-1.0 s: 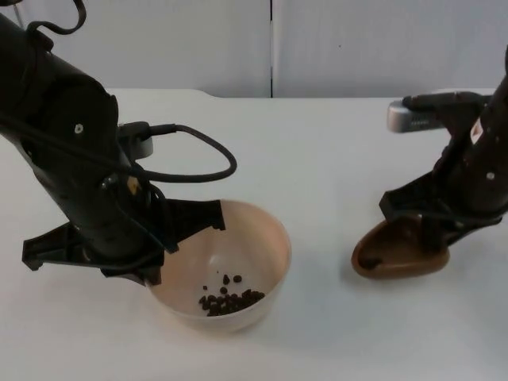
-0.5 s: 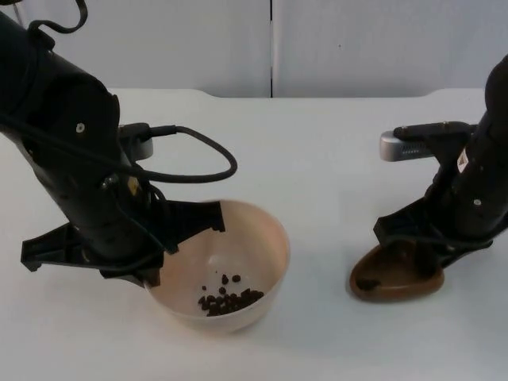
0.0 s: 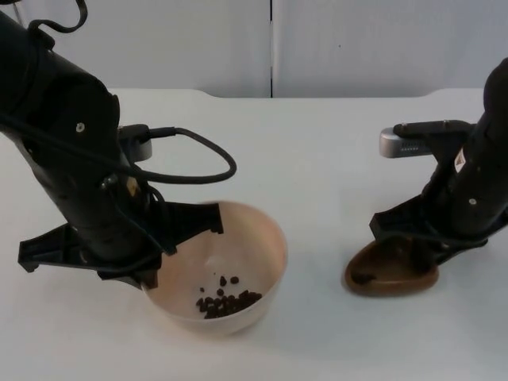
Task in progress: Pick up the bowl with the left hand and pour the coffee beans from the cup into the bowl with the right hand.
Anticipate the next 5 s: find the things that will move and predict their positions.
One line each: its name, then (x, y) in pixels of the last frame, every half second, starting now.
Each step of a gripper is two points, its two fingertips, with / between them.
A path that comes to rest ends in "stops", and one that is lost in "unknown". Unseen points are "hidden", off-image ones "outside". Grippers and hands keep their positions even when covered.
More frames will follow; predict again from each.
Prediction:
pale pink bowl: (212, 268) (210, 270) (200, 281) stops
robot's left gripper: (148, 285)/(149, 285) (142, 288)/(148, 286) (115, 306)/(148, 301) (115, 306)/(148, 301) (99, 308)/(163, 299) (96, 277)/(178, 263) (82, 167)/(170, 151) (37, 66)/(133, 48) outside outside outside
robot's right gripper: (417, 260)/(426, 259) (407, 258)/(428, 256) (397, 252)/(430, 249) (396, 251)/(429, 247) (396, 251)/(429, 247) (397, 245)/(430, 241) (414, 115)/(451, 114) (477, 12)/outside outside outside outside

